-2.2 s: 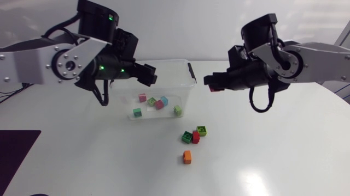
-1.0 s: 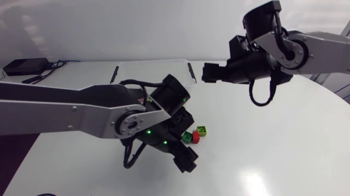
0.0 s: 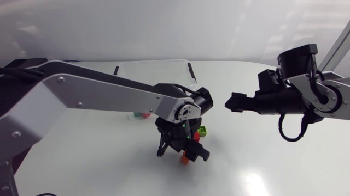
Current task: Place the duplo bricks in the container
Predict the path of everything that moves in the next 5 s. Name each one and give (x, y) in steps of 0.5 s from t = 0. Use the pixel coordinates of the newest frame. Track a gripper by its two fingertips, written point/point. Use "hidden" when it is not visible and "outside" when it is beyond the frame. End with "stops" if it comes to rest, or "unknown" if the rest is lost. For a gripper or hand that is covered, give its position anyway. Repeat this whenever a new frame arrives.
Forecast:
orange duplo brick: (185, 158) (180, 158) (159, 86) (141, 57) (146, 96) (146, 107) stops
lime green duplo brick: (201, 131) (201, 131) (201, 131) (201, 131) (209, 117) (200, 84) (186, 75) (177, 88) (168, 101) (166, 104) (166, 104)
robot's left gripper: (177, 154)/(188, 162) (177, 158)/(182, 162) (155, 87)/(161, 89) (138, 58)/(145, 59) (136, 69)/(154, 72) (135, 83)/(155, 94) (133, 109)/(151, 124) (129, 106)/(146, 123) (129, 109)/(146, 127) stops
robot's right gripper: (224, 106)/(245, 108) (212, 125)/(232, 125) (194, 124)/(213, 122) (197, 130)/(212, 128) (206, 124)/(213, 123) (200, 77)/(208, 77) (169, 75)/(181, 75) (189, 89)/(211, 87) (197, 133)/(215, 130) (193, 138)/(210, 134) (199, 138)/(214, 135)

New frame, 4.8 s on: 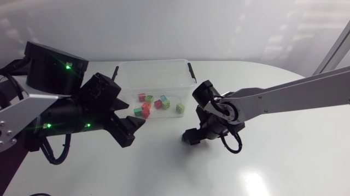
red duplo brick: (196, 138) (198, 126) (200, 114) (197, 105) (174, 108) hidden hidden hidden (162, 111) stops
robot's left gripper: (128, 110)/(145, 127) (130, 111)/(146, 129) (129, 112)/(146, 129) (131, 117)/(147, 136) (136, 124)/(151, 144) (153, 134)/(167, 149) (172, 129)/(187, 141) (178, 131)/(192, 142) (183, 136)/(190, 142) (167, 93)/(175, 96) (132, 64)/(144, 68)
robot's right gripper: (193, 142)/(209, 138) (193, 132)/(208, 129) (198, 134)/(203, 132) (194, 84)/(200, 83) (170, 78)/(183, 77) (220, 59)/(244, 61) (259, 96)/(286, 98) (264, 112)/(291, 113) (269, 110)/(297, 111) (271, 109)/(299, 111) (273, 111)/(301, 112)

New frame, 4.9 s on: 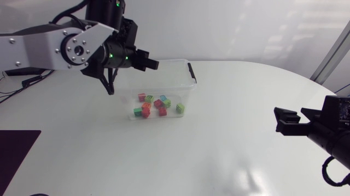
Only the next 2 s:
robot's left gripper: (137, 61)/(146, 64) (106, 57)/(129, 64) (45, 62)/(78, 68) (25, 89)/(61, 94) (39, 113)/(70, 115)
robot's right gripper: (273, 110)/(301, 111) (279, 109)/(310, 110) (292, 104)/(327, 103) (291, 112)/(327, 110) (281, 118)/(314, 117)

